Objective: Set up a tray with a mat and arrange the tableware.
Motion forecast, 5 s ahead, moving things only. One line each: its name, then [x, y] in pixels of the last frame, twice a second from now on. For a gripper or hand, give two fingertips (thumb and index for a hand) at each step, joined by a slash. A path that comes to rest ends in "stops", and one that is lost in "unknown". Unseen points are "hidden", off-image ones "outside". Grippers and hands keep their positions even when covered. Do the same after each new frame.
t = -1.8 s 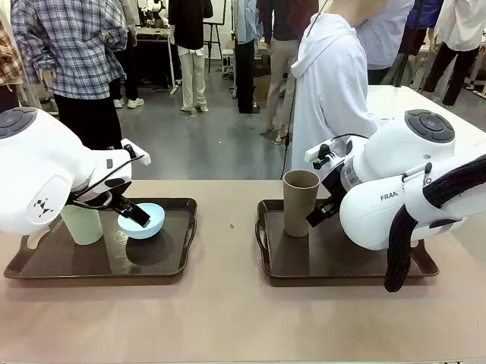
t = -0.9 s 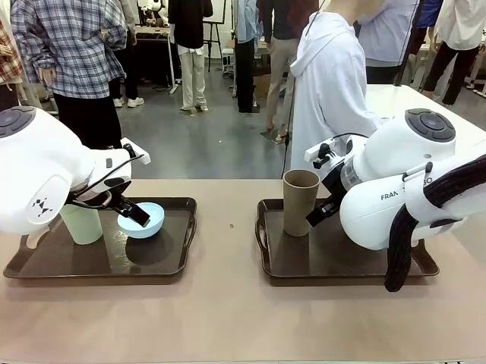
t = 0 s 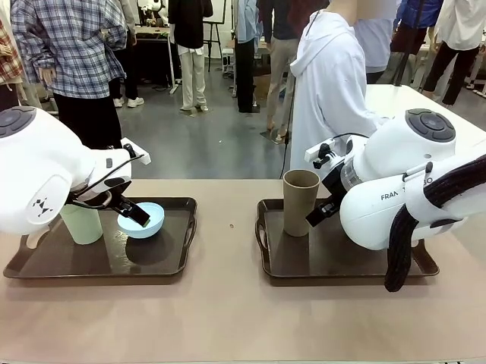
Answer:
beige cloth mat: hidden hidden hidden hidden [385, 133] [355, 132] [304, 133] [247, 139] [197, 145] [172, 150] [158, 154]
hand on the left: outside outside outside outside [391, 123]/[394, 131] [343, 132]/[345, 138] [284, 130]/[285, 136] [229, 129]/[227, 134] [184, 132]/[183, 135] [159, 136]/[159, 139] [144, 141]/[141, 144]
hand on the right: outside outside outside [400, 104]/[405, 108] [386, 114]/[393, 117] [364, 122]/[369, 122] [318, 124]/[325, 128] [269, 135]/[272, 142] [216, 150]/[219, 156] [190, 157]/[194, 162] [180, 158]/[184, 163]
robot's left gripper: [147, 223]/[122, 207] [151, 227]/[126, 211] [129, 232]/[101, 213] [104, 240]/[73, 220] [100, 226]/[73, 210] [42, 183]/[31, 194] outside outside outside outside outside
robot's right gripper: [336, 205]/[310, 222] [339, 205]/[313, 222] [384, 211]/[349, 232] [435, 244]/[393, 267] [452, 242]/[407, 260] outside outside outside outside outside outside

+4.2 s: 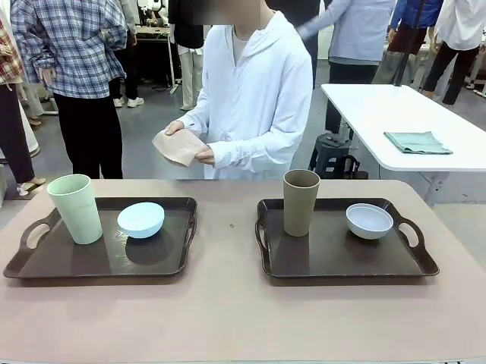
beige cloth mat: [180, 147] [166, 151] [153, 155] [139, 159] [126, 164] [123, 164] [134, 157] [141, 150] [140, 146] [145, 146] [149, 145]
hand on the left: [168, 133]/[170, 136] [153, 138]/[152, 141] [138, 142]/[133, 145] [123, 147]/[115, 150] [108, 151]/[97, 154] [105, 152]/[92, 155] [119, 141]/[108, 144] [130, 125]/[120, 127] [135, 118]/[126, 120] [140, 117]/[132, 119] [144, 120]/[140, 117]
hand on the right: [196, 156]/[200, 161] [186, 157]/[190, 162] [176, 158]/[181, 163] [166, 159]/[171, 165] [156, 160]/[161, 166] [156, 157]/[160, 164] [170, 155]/[169, 162] [170, 150]/[167, 156] [153, 129]/[151, 135] [148, 120]/[146, 126] [152, 118]/[152, 125]
robot's right gripper: outside outside outside outside outside outside outside outside outside outside/[477, 179] [417, 181]/[373, 157]

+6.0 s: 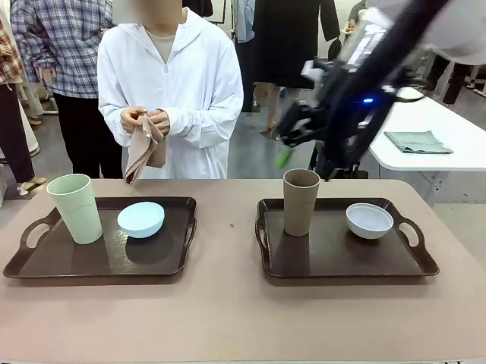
beige cloth mat: [145, 148] [149, 151] [155, 151] [156, 148] [145, 147] [140, 147] [152, 146] [155, 144] [150, 144] stops
hand on the left: [142, 124]/[147, 113] [142, 125]/[144, 119] [144, 125]/[149, 118] [139, 124]/[141, 116] [117, 118]/[120, 111] [107, 107]/[111, 101] [126, 93]/[128, 86] [128, 95]/[129, 88] [122, 109]/[125, 103] [129, 108]/[131, 102] [132, 110]/[134, 105]
hand on the right: [148, 115]/[150, 120] [150, 120]/[152, 126] [153, 119]/[154, 125] [164, 121]/[162, 127] [166, 118]/[163, 125] outside outside [148, 134]/[152, 140] outside outside outside
robot's left gripper: outside outside outside outside/[3, 131] outside/[31, 155] outside/[27, 164] outside/[31, 167] [10, 191]/[40, 173] [37, 196]/[57, 177] [45, 206]/[65, 186] [46, 207]/[66, 188]
robot's right gripper: [334, 179]/[291, 165] [270, 184]/[229, 174] [263, 184]/[222, 174] [262, 185]/[222, 175] [225, 207]/[184, 204] [202, 207]/[162, 208] [197, 205]/[158, 206] [196, 206]/[159, 210] [188, 209]/[152, 214] stops

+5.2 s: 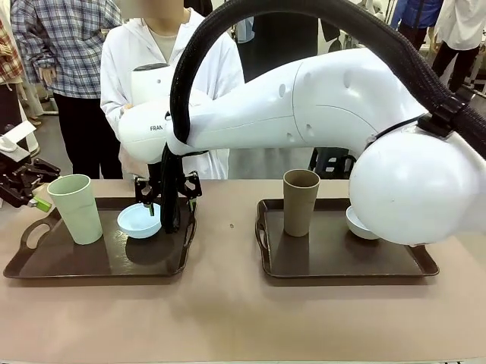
light green cup: [77, 209] [77, 209] [79, 209] [82, 207] [83, 206] [83, 206] [64, 192] [27, 158] [10, 143] stops
light blue bowl: [141, 220] [141, 220] [141, 220] [141, 220] [142, 220] [143, 219] [133, 196] [122, 166] [121, 158] stops
beige cloth mat: [148, 145] hidden [151, 145] hidden [151, 145] [152, 144] [147, 142] [140, 129] [141, 128] [123, 162] [100, 208]
hand on the left: [133, 111]/[134, 105] [135, 114]/[136, 109] [132, 113]/[133, 107] [132, 117]/[133, 111] [131, 120]/[133, 115] [125, 111]/[128, 106] [102, 105]/[107, 101] [74, 85]/[75, 80] [61, 83]/[59, 77] [36, 143]/[32, 143] [10, 206]/[5, 214]
hand on the right: outside outside outside outside outside outside [199, 110]/[197, 115] [202, 90]/[199, 96] [204, 88]/[200, 94] [194, 138]/[190, 146] [182, 200]/[182, 209]
robot's left gripper: [49, 208]/[69, 189] [58, 216]/[78, 197] [70, 223]/[90, 205] [79, 224]/[96, 208] [80, 223]/[97, 207] [91, 217]/[92, 217] [75, 219]/[92, 204] [14, 180]/[42, 162] outside/[19, 145] stops
robot's right gripper: [189, 210]/[154, 214] [188, 215]/[154, 218] [186, 217]/[152, 219] [183, 215]/[152, 217] [177, 220]/[158, 221] [167, 218]/[165, 218] [165, 211]/[164, 211] [153, 160]/[152, 160] [159, 162]/[157, 162] [155, 159]/[153, 159] [155, 159]/[153, 159]

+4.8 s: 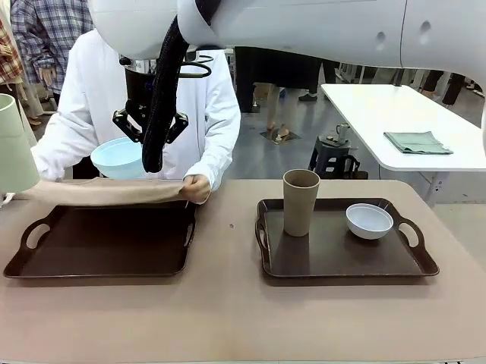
light green cup: [10, 143] [10, 143] [10, 143] [10, 143] [10, 143] [10, 143] [15, 145] [42, 164] [74, 188] [77, 193] [84, 197]
light blue bowl: [121, 158] [121, 158] [121, 158] [121, 158] [121, 158] [121, 158] [124, 164] [132, 183] [140, 205] [143, 209] [145, 217]
beige cloth mat: [102, 192] [96, 232] [98, 244] [101, 247] stops
hand on the left: [13, 196]/[7, 202] [5, 221]/[1, 233] [38, 210]/[31, 216] [62, 193]/[53, 194] [58, 182]/[49, 181] outside outside outside outside outside outside
hand on the right: [185, 182]/[181, 190] [176, 226]/[184, 236] [182, 212]/[192, 221] [194, 192]/[202, 199] [210, 186]/[212, 190] outside outside outside outside outside outside
robot's left gripper: outside/[22, 146] outside/[22, 146] outside/[22, 146] outside/[22, 146] outside/[22, 146] outside/[22, 146] outside/[22, 146] [39, 179]/[60, 162] [72, 208]/[91, 193] [73, 211]/[92, 196] [78, 214]/[96, 198]
robot's right gripper: [155, 159]/[153, 159] [155, 159]/[153, 159] [155, 159]/[153, 159] [155, 159]/[153, 159] [155, 159]/[153, 159] [155, 159]/[153, 159] [155, 159]/[153, 159] [166, 193]/[164, 193] [167, 207]/[165, 207] [169, 210]/[167, 210] [170, 219]/[169, 219]

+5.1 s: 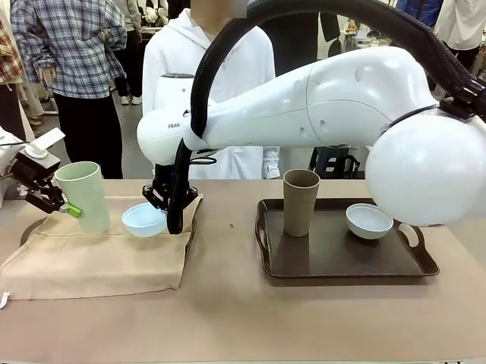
light green cup: [85, 197] [91, 204] stops
hand on the left: outside outside outside outside outside outside outside [414, 144]/[415, 149] [429, 145]/[427, 152] [431, 144]/[430, 151] [420, 143]/[418, 150]
hand on the right: outside outside outside outside outside outside outside [382, 126]/[390, 124] [398, 127]/[404, 125] [411, 130]/[417, 131] [408, 129]/[414, 129]
robot's left gripper: [80, 215]/[99, 198] [90, 224]/[107, 206] [91, 223]/[108, 205] [88, 224]/[108, 203] [82, 224]/[101, 206] [59, 211]/[76, 195] [54, 203]/[66, 189] [54, 203]/[66, 189] [53, 200]/[61, 187] [57, 188]/[47, 175] [85, 160]/[60, 151]
robot's right gripper: [170, 220]/[169, 220] [172, 220]/[171, 220] [173, 222]/[172, 222] [182, 221]/[167, 221] [187, 215]/[161, 215] [198, 208]/[168, 209] [230, 180]/[198, 180] [254, 170]/[219, 169] [256, 166]/[222, 165] [283, 149]/[246, 149] [289, 149]/[253, 148]

